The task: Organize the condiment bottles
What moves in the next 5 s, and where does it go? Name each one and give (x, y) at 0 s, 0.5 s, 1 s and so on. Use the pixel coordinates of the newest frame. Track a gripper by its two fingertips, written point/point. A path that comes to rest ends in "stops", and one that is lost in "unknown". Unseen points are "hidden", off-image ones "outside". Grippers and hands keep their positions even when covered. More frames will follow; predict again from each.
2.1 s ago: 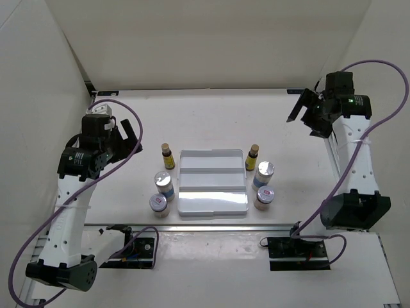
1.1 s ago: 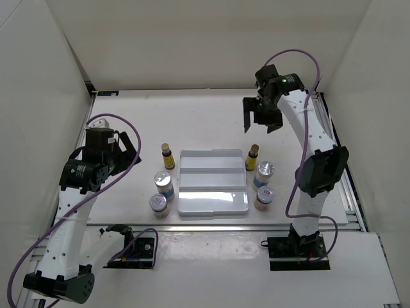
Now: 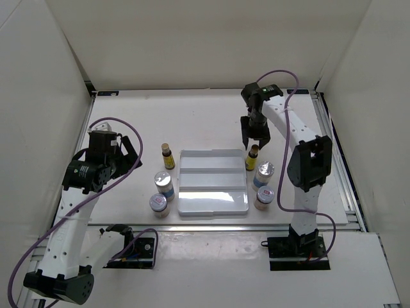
small yellow-label bottle: (252, 158) (252, 158) (241, 146) (234, 151) (236, 154) (238, 152) (239, 157) stops
robot's left gripper: (116, 171)/(138, 161) (116, 172)/(138, 162) (116, 172)/(139, 162) (117, 174)/(139, 164) (117, 174)/(139, 164) (117, 174)/(139, 164) (116, 174)/(139, 163) (124, 170)/(147, 162) (150, 135)/(172, 132) (157, 142)/(176, 139) (157, 151)/(173, 149)
robot's right gripper: (247, 149)/(259, 149) (253, 149)/(260, 149) (248, 123)/(255, 123) (231, 142)/(238, 141) (236, 145)/(243, 144) (236, 140)/(243, 139) (236, 147)/(242, 147) (227, 138)/(250, 136) (237, 124)/(261, 124) (253, 126)/(276, 128) (251, 126)/(275, 128)

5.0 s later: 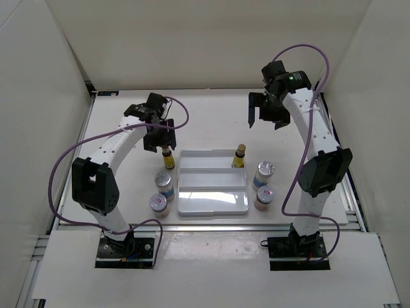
small yellow-label bottle: (168, 157) (168, 156) (168, 152) (182, 112) (191, 145) (192, 156) stops
robot's left gripper: (157, 151)/(174, 149) (159, 149)/(174, 147) (159, 146)/(166, 145) (179, 109)/(187, 109) (190, 142)/(198, 142) (187, 148)/(194, 148) (178, 147)/(199, 146) (158, 127)/(181, 125) (141, 161)/(164, 158) (139, 163)/(162, 160) (138, 165)/(161, 162)
robot's right gripper: (251, 126)/(275, 128) (251, 127)/(274, 128) (251, 127)/(274, 129) (251, 130)/(275, 132) (252, 133)/(275, 134) (253, 134)/(277, 135) (257, 135)/(281, 136) (261, 160)/(285, 162) (259, 171)/(283, 173) (258, 173)/(279, 173) (261, 170)/(277, 170)

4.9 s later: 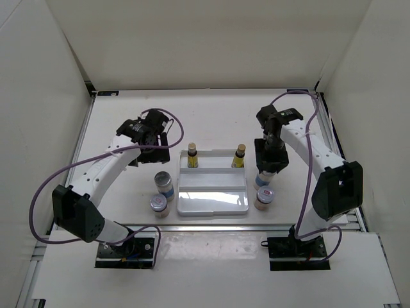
blue-label shaker with silver lid: (265, 175) (256, 164) (244, 167) (236, 170) stops
blue-label shaker with silver lid: (165, 185) (165, 185) (165, 185) (165, 185) (165, 185) (165, 185) (167, 178) (170, 166) (179, 164) (189, 167) (190, 170)
robot's left gripper: (138, 165)/(161, 162) (138, 165)/(161, 163) (137, 166)/(160, 164) (136, 166)/(159, 165) (147, 170)/(170, 171) (150, 184)/(171, 185) (155, 179)/(171, 180) (157, 159)/(174, 158) (170, 160)/(186, 160) (181, 160)/(197, 161) (181, 165)/(197, 167)
robot's right gripper: (261, 172)/(277, 172) (251, 165)/(266, 162) (233, 171)/(246, 165) (231, 170)/(245, 164) (221, 155)/(243, 146) (220, 150)/(242, 140) (223, 152)/(245, 141) (227, 154)/(248, 143) (229, 156)/(251, 144) (232, 156)/(254, 145) (234, 158)/(255, 147)

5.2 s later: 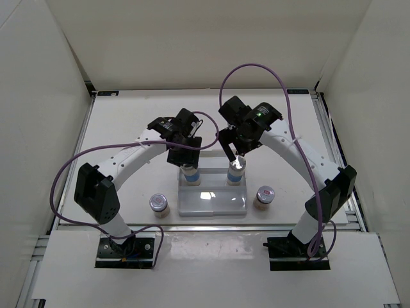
short spice jar: (264, 198) (264, 198) (264, 198) (264, 198) (265, 198) (266, 198) (268, 195) (259, 193) (247, 194) (240, 196) (238, 196)
robot's left gripper: (181, 165)/(196, 167) (179, 157)/(200, 159) (160, 153)/(183, 153) (147, 159)/(171, 160) (143, 164)/(167, 165) (139, 167)/(163, 168) (137, 168)/(161, 169) (137, 169)/(161, 171) (137, 170)/(161, 172) stops
robot's right gripper: (234, 158)/(256, 146) (246, 151)/(270, 144) (261, 172)/(285, 171) (258, 192)/(281, 193) (254, 194)/(277, 196) (259, 194)/(275, 196) (262, 191)/(278, 194) (253, 190)/(269, 191) (239, 193)/(255, 189) (233, 196)/(247, 190) (231, 195)/(246, 188)

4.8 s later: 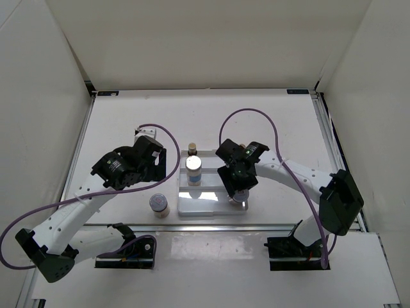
short spice jar: (159, 205) (159, 205) (159, 205) (159, 205) (160, 205) (162, 198) (174, 191) (187, 196) (190, 198) stops
robot's left gripper: (136, 172)/(160, 173) (135, 172)/(160, 173) (138, 174)/(163, 176) (146, 194)/(169, 194) (151, 202)/(172, 201) (152, 198)/(169, 197) (164, 184)/(181, 184) (180, 187)/(195, 191) (184, 192)/(200, 198) (192, 159)/(214, 167) (135, 123)/(162, 124)
robot's right gripper: (231, 195)/(245, 189) (227, 194)/(246, 185) (224, 176)/(246, 167) (233, 162)/(258, 153) (239, 156)/(264, 146) (241, 158)/(265, 147) (241, 160)/(265, 149) (245, 160)/(269, 149) (247, 160)/(272, 150) (254, 153)/(280, 147) (260, 150)/(287, 147)

